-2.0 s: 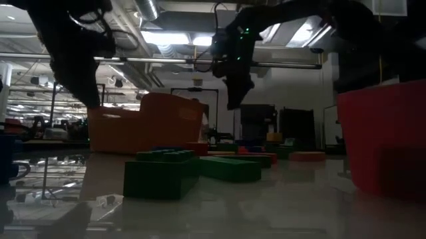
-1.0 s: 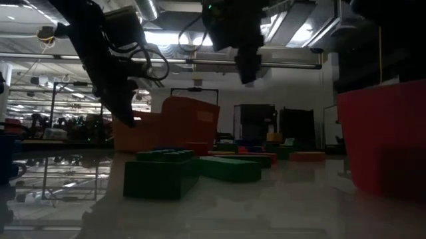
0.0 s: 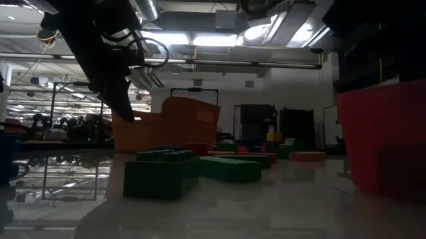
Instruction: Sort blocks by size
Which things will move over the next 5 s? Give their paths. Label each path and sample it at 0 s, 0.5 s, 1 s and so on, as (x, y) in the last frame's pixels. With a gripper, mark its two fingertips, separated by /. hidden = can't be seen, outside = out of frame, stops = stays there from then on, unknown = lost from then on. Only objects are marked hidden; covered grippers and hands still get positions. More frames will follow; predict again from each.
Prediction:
small yellow block: (274, 137) (274, 137) (274, 137) (274, 137) (274, 137) (274, 137) (274, 137) (263, 120) (251, 104) hidden hidden
robot's right gripper: outside outside/(407, 101) (302, 102)/(293, 103) (278, 113)/(286, 115) (267, 115)/(278, 116) (270, 129)/(281, 130) (273, 141)/(283, 141) (269, 136)/(275, 136) (234, 82)/(240, 86) (196, 49)/(201, 57) (197, 50)/(204, 61)

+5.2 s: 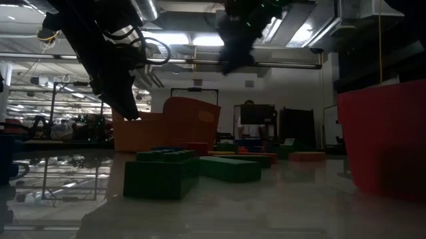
dark flat block: (273, 143) (273, 143) (273, 143) (273, 143) (273, 143) (273, 143) (273, 143) (273, 143) (270, 141) (242, 115) (198, 76)
robot's left gripper: (132, 119)/(137, 119) (132, 119)/(137, 119) (132, 119)/(137, 119) (132, 119)/(137, 118) (132, 119)/(137, 118) (132, 119)/(137, 118) (132, 119)/(137, 118) (132, 119)/(137, 118) (132, 119)/(137, 118) (133, 119)/(138, 118) (133, 110)/(137, 106)
robot's right gripper: (220, 66)/(226, 73) (265, 111)/(268, 112) (270, 132)/(273, 132) (282, 135)/(284, 136) (282, 135)/(280, 136) (278, 135)/(275, 135) (275, 137)/(272, 137) (275, 143)/(273, 144) (274, 142)/(273, 142) (247, 102)/(247, 103) (193, 68)/(194, 69)

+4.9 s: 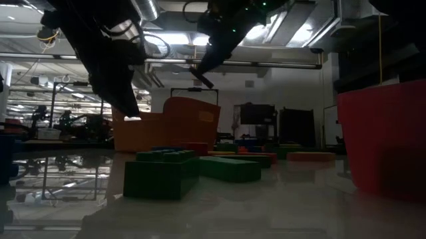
blue studded brick: (7, 159) (7, 159) (7, 159) (7, 159) (16, 148) (30, 131) hidden hidden hidden hidden hidden
robot's left gripper: (133, 116)/(137, 114) (113, 96)/(105, 84) (98, 61)/(59, 39) (48, 118)/outside (35, 179)/outside (106, 120)/(86, 120) (250, 14)/(244, 13) (415, 15)/(425, 11) outside (242, 80)/(242, 51) (154, 137)/(181, 120)
robot's right gripper: (199, 70)/(199, 71) (191, 76)/(192, 77) (197, 65)/(198, 66) (215, 28)/(214, 34) (246, 29)/(241, 37) (256, 3)/(248, 17) (328, 29)/(314, 47) (375, 57)/(357, 67) (398, 85)/(377, 86) (358, 57)/(337, 61) (324, 63)/(308, 68)

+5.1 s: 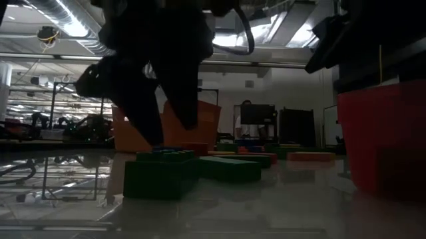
green studded brick: (162, 175) (165, 175) (171, 176) (167, 176) (166, 176) (169, 174) (186, 124) (201, 64) (191, 71) (179, 88) hidden
orange flat block: (311, 157) (311, 157) (311, 157) (311, 157) (311, 157) (311, 157) (311, 157) (311, 157) (311, 157) (311, 157) (300, 147)
robot's left gripper: (157, 143)/(184, 128) (164, 166)/(194, 154) (167, 157)/(197, 143) (174, 164)/(207, 148) (176, 201)/(201, 194) (186, 200)/(188, 203) (205, 130)/(211, 119) (216, 58)/(220, 50) (193, 81)/(198, 79) (180, 99)/(186, 99) (181, 104)/(188, 104)
robot's right gripper: (325, 63)/(309, 68) (331, 63)/(313, 69) (331, 64)/(313, 70) (331, 64)/(313, 70) (332, 65)/(314, 71) (320, 65)/(307, 69) (304, 98)/(298, 98) (301, 114)/(297, 113) (301, 140)/(295, 137) (300, 160)/(293, 154) (300, 163)/(297, 161)

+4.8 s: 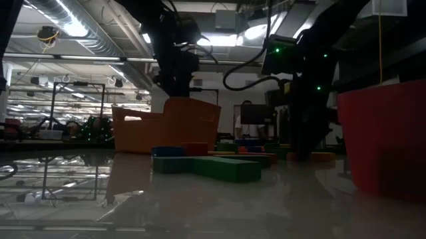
orange flat block: (311, 157) (283, 131) (255, 106) (213, 84) hidden hidden hidden hidden hidden hidden hidden
small blue block: (168, 154) (168, 154) (168, 154) (168, 154) (168, 154) (168, 154) (168, 154) (171, 154) (173, 147) (175, 135) (278, 85)
robot's left gripper: (180, 105)/(187, 105) (187, 103)/(191, 102) (165, 107)/(165, 107) (161, 82)/(162, 81) (158, 71)/(159, 68) (149, 76)/(148, 65) (163, 133)/(165, 129) (171, 150)/(174, 149) (168, 159)/(171, 160) (168, 150)/(168, 149) (308, 36)/(311, 26)
robot's right gripper: (301, 163)/(295, 159) (299, 160)/(296, 158) (242, 101)/(240, 101) (204, 76)/(206, 75) (198, 88)/(200, 86) (226, 82)/(227, 80) (258, 69)/(257, 69) (272, 79)/(269, 78) (279, 87)/(276, 86) (296, 79)/(291, 79) (306, 73)/(301, 72)

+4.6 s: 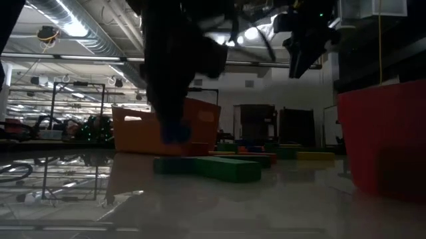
red plastic bin: (387, 139) (387, 139) (387, 139) (387, 139) (383, 139) (376, 139) stops
small blue block: (176, 133) (303, 73) (391, 43) (404, 58) (399, 66) hidden (402, 66) (402, 63) (402, 63) (402, 65) hidden
robot's left gripper: (174, 136)/(175, 134) (332, 28)/(337, 18) (400, 49)/(409, 39) (383, 69)/(403, 53) (366, 102)/(375, 101) (371, 92)/(381, 90) (376, 78)/(390, 71) (375, 79)/(391, 69) (378, 73)/(396, 59) (381, 63)/(401, 45) (340, 43)/(351, 22)
robot's right gripper: (298, 76)/(293, 76) (307, 75)/(303, 74) (331, 113)/(327, 112) (332, 143)/(326, 142) (331, 143)/(325, 142) (318, 115)/(312, 118) (319, 67)/(310, 74) (345, 3)/(330, 21) (347, 45)/(330, 56) (418, 35)/(379, 51) (373, 79)/(355, 77)

